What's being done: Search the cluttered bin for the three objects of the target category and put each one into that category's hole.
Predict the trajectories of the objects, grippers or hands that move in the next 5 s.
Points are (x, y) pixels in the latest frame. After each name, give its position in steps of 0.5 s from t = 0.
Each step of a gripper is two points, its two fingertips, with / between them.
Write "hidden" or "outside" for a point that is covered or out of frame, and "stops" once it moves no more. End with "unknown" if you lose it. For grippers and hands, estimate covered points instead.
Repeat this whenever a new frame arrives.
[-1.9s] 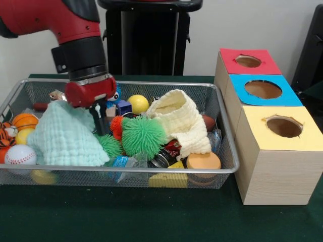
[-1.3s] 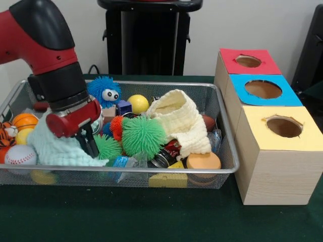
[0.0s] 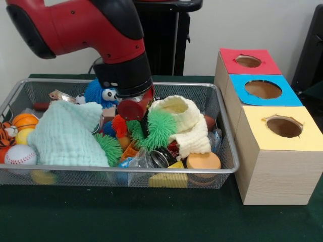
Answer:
blue spiky ball with eyes: (102, 93) (102, 93) (102, 93) (102, 94) (100, 93) (100, 93) (101, 93) (101, 93) (101, 93) (96, 93) (89, 95)
green spiky ball with eyes: (153, 130) (154, 130) (153, 131) (151, 124) (146, 116) (146, 132) (146, 135) stops
smooth yellow ball: hidden hidden hidden (138, 105) hidden (139, 107) (143, 105) (144, 105) (140, 105) (132, 107) (125, 109)
gripper: (150, 136)/(150, 136) (151, 139)/(151, 139) (148, 139)/(148, 139) (141, 131)/(141, 131) (138, 118)/(138, 118) (148, 112)/(148, 112) (160, 105)/(160, 105) (161, 114)/(161, 114) (156, 115)/(156, 115) (142, 117)/(142, 117) (106, 134)/(106, 134)

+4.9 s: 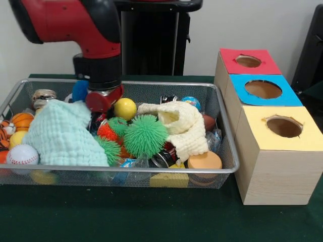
smooth yellow ball: (125, 109) (129, 108) (131, 105) stops
gripper: (112, 131)/(112, 131) (94, 145)/(94, 145) (93, 149)/(93, 149) (93, 145)/(93, 145) (96, 121)/(96, 121) (112, 109)/(112, 109) (123, 115)/(123, 115) (127, 106)/(124, 116) (122, 99)/(119, 110) (114, 100)/(110, 111) (105, 106)/(101, 117)

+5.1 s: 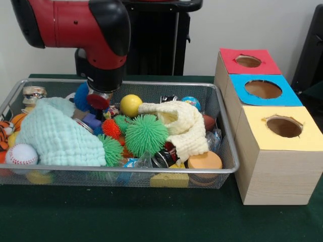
multicolored fabric scrunchie: (110, 111) (110, 112) (110, 113) (110, 113) (110, 113) (111, 114) (112, 114) (119, 106) (127, 90) (149, 74) (157, 69)
blue spiky ball with eyes: (91, 97) (94, 97) (94, 97) (96, 97) (96, 97) (97, 97) (97, 98) (106, 96) (124, 91) (147, 86) (155, 90)
gripper: (105, 108)/(101, 119) (109, 110)/(105, 121) (109, 110)/(105, 121) (111, 110)/(105, 121) (111, 112)/(106, 120) (111, 116)/(111, 116) (111, 117)/(111, 117) (122, 109)/(122, 109) (130, 90)/(130, 90) (152, 72)/(152, 72) (164, 64)/(164, 64)

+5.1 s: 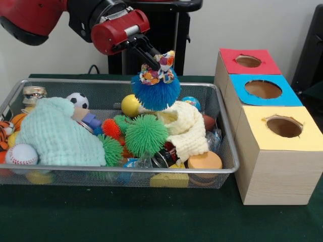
multicolored fabric scrunchie: (157, 69) (159, 71) (167, 65) (167, 65) (161, 65) (161, 69) (163, 75) (176, 92) (166, 102) (156, 105) (157, 106)
blue spiky ball with eyes: (156, 91) (156, 93) (162, 81) (163, 82) (158, 83) (158, 89) (160, 95) (171, 106) (166, 110) stops
gripper: (163, 64)/(163, 65) (163, 66)/(163, 66) (173, 60)/(173, 60) (174, 61)/(174, 61) (168, 59)/(168, 59) (157, 61)/(157, 61) (168, 70)/(168, 70) (184, 87)/(184, 87) (173, 99)/(173, 99) (163, 103)/(163, 103) (164, 103)/(164, 103)

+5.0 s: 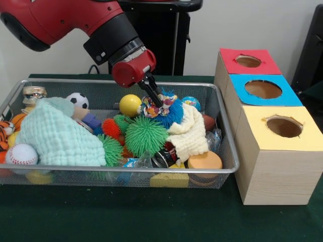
multicolored fabric scrunchie: (157, 106) (160, 106) (164, 111) (168, 113) (165, 121) (167, 152) (173, 162) stops
blue spiky ball with eyes: (165, 109) (166, 110) (165, 113) (166, 114) (167, 114) (174, 114) (178, 113) stops
gripper: (164, 103)/(164, 103) (167, 104)/(167, 104) (171, 108)/(171, 108) (175, 110)/(175, 110) (171, 111)/(171, 111) (172, 107)/(166, 115) (167, 107)/(160, 115) (158, 112)/(147, 118) (160, 115)/(148, 118) (164, 116)/(152, 120) (174, 122)/(165, 127)

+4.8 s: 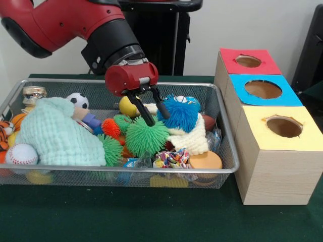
gripper: (170, 120)/(160, 125) (179, 125)/(171, 131) (172, 130)/(164, 136) (161, 139)/(151, 145) (159, 149)/(148, 155) (166, 151)/(156, 158) (170, 151)/(160, 159) (171, 153)/(161, 161) (169, 152)/(160, 159) (166, 152)/(166, 152) (174, 151)/(174, 151)

